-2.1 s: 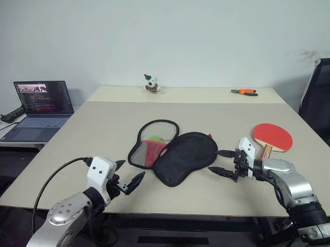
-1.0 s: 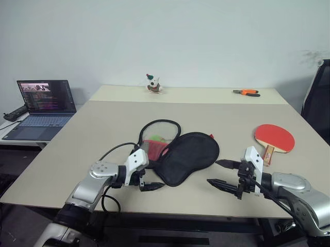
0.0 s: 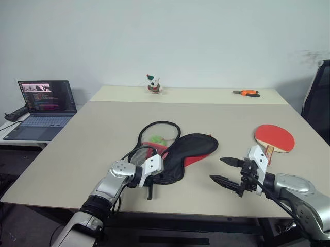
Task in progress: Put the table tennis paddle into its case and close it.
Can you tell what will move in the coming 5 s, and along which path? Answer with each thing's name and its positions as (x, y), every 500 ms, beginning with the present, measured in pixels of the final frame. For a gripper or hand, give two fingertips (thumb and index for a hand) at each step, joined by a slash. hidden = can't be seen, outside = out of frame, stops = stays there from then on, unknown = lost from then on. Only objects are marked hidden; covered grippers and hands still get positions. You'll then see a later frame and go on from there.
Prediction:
red and black paddle case: (173, 151) (173, 148) (171, 144) (171, 144) (169, 144) (169, 141) (171, 136) (183, 133) (189, 134) (195, 134) (196, 134)
red table tennis paddle: (272, 140) (272, 140) (272, 140) (272, 140) (270, 140) (267, 139) (265, 138) stops
green plush zipper charm: (157, 142) (157, 141) (156, 141) (156, 141) (154, 141) (153, 141) (153, 140) (164, 132) (170, 130) (175, 128) (176, 127)
left gripper: (173, 181)/(170, 176) (185, 174)/(178, 166) (198, 168)/(184, 156) (182, 155)/(168, 143) (162, 148)/(150, 138) (154, 150)/(144, 139) (152, 149)/(143, 138) (155, 150)/(146, 137) (158, 151)/(150, 138) (161, 153)/(154, 139) (173, 149)/(169, 133)
right gripper: (209, 175)/(220, 159) (214, 172)/(224, 156) (218, 169)/(229, 153) (206, 155)/(217, 144) (194, 147)/(203, 138) (193, 142)/(199, 135) (198, 135)/(200, 132) (211, 131)/(216, 127) (223, 131)/(231, 124) (235, 132)/(246, 121) (245, 137)/(254, 126)

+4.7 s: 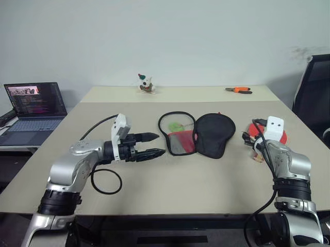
red table tennis paddle: (265, 137) (262, 136) (261, 133) (241, 127) (220, 125) (215, 126) (214, 126) (213, 128) (213, 129) (214, 130) (218, 130)
left gripper: (166, 151)/(159, 136) (178, 149)/(175, 132) (180, 150)/(177, 133) (177, 153)/(172, 136) (173, 153)/(167, 137) (167, 149)/(160, 134) (162, 143)/(153, 129) (161, 141)/(152, 128) (159, 139)/(150, 128) (153, 137)/(147, 132) (152, 140)/(148, 138)
right gripper: (243, 133)/(254, 120) (246, 140)/(254, 129) (250, 142)/(257, 136) (236, 140)/(242, 137) (218, 140)/(223, 137) (213, 141)/(219, 138) (212, 141)/(218, 138) (207, 142)/(216, 136) (200, 141)/(214, 133) (202, 140)/(216, 131) (212, 141)/(227, 131)

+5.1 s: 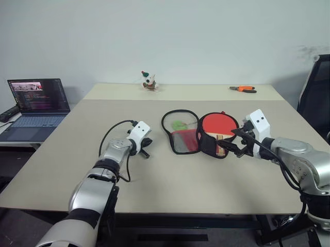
red and black paddle case: (196, 134) (200, 134) (212, 132) (215, 133) (215, 134) (211, 134) (206, 133) (206, 132) (179, 142) (168, 162) (172, 170)
red table tennis paddle: (219, 130) (219, 130) (219, 130) (217, 130) (217, 130) (212, 129) (207, 129) (207, 129) (180, 138) (168, 156) (172, 163)
green plush zipper charm: (176, 127) (176, 127) hidden hidden (177, 126) (174, 126) (171, 127) (171, 127) (151, 131) (141, 139) (142, 143)
left gripper: (153, 141)/(148, 139) (171, 139)/(168, 136) (195, 122)/(192, 120) (204, 118)/(201, 116) (170, 115)/(166, 114) (160, 114)/(157, 112) (159, 112)/(156, 111) (154, 116)/(151, 114) (147, 132)/(145, 130) (150, 155)/(147, 153) (152, 162)/(150, 159)
right gripper: (216, 142)/(230, 131) (222, 142)/(238, 132) (232, 143)/(251, 134) (233, 140)/(252, 131) (225, 141)/(236, 128) (217, 139)/(225, 129) (209, 137)/(216, 132) (208, 138)/(211, 136) (182, 148)/(184, 146) (173, 169)/(175, 166) (180, 176)/(182, 173)

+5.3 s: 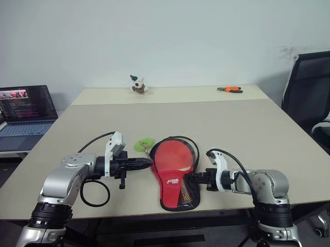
green plush zipper charm: (144, 145) (144, 145) (144, 145) (146, 144) (148, 143) (150, 142) (152, 140) (157, 136) (168, 131) hidden (199, 132)
white handheld controller: hidden hidden hidden hidden hidden hidden hidden hidden hidden (21, 96) (27, 109)
left gripper: (153, 163)/(151, 161) (152, 162)/(149, 160) (149, 161)/(147, 159) (148, 155)/(141, 150) (152, 147)/(138, 139) (155, 146)/(145, 140) (153, 143)/(149, 141) (157, 139)/(154, 137) (170, 133)/(168, 131) (183, 131)/(181, 129) (199, 135)/(198, 133)
right gripper: (186, 178)/(187, 175) (180, 175)/(184, 169) (175, 170)/(183, 161) (173, 165)/(184, 153) (174, 163)/(187, 149) (172, 164)/(186, 152) (169, 168)/(183, 156) (166, 176)/(179, 163) (166, 185)/(179, 169) (167, 190)/(180, 174) (167, 191)/(179, 175)
human hand: outside outside outside outside outside outside outside outside outside (26, 87)/(33, 89) (30, 107)/(43, 105)

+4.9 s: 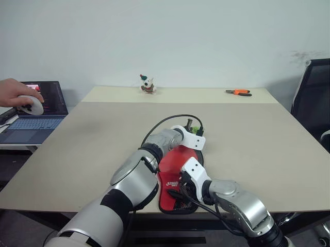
green plush zipper charm: (195, 131) (217, 139) (217, 146) (214, 149) (214, 148) (214, 147) (214, 147) (213, 147) (211, 147) stops
white handheld controller: (28, 105) (24, 125) (18, 130) hidden hidden hidden hidden hidden hidden hidden hidden
left gripper: (195, 134)/(194, 131) (216, 142)/(215, 139) (212, 143)/(209, 135) (192, 136)/(183, 125) (172, 141)/(162, 135) (168, 157)/(158, 149) (172, 154)/(163, 144) (175, 154)/(167, 142) (177, 154)/(169, 142) (179, 154)/(172, 142) (181, 162)/(174, 150)
right gripper: (167, 190)/(179, 174) (167, 191)/(179, 175) (165, 191)/(178, 175) (165, 191)/(177, 174) (174, 182)/(185, 167) (192, 165)/(202, 153) (202, 163)/(212, 151) (207, 163)/(215, 150) (211, 160)/(218, 146) (214, 158)/(222, 141) (205, 157)/(213, 142)
human hand: (32, 102)/(43, 101) (23, 125)/(40, 120) (17, 129)/(42, 124) outside outside outside outside outside outside outside outside

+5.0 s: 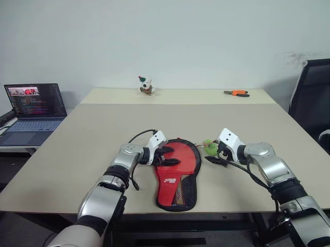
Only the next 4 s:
red and black paddle case: (177, 174) (177, 174) (177, 174) (179, 175) (181, 175) (182, 176) (184, 177) (184, 177) (179, 177)
red table tennis paddle: (177, 167) (177, 167) (177, 167) (179, 167) (180, 168) (182, 169) (183, 170) (183, 170) (178, 169)
green plush zipper charm: (210, 148) (210, 147) (213, 146) (219, 151) (225, 177) (217, 204) (210, 231) (201, 235) (193, 230)
left gripper: (181, 162)/(174, 150) (186, 164)/(180, 151) (189, 165)/(183, 152) (191, 166)/(185, 153) (193, 168)/(187, 154) (195, 168)/(189, 155) (198, 168)/(191, 155) (199, 168)/(192, 154) (182, 168)/(174, 155)
right gripper: (205, 157)/(213, 142) (201, 157)/(210, 143) (206, 154)/(213, 144) (219, 156)/(221, 152) (225, 184)/(228, 179) (219, 210)/(222, 204) (214, 236)/(216, 229) (208, 228)/(214, 216) (204, 174)/(212, 163)

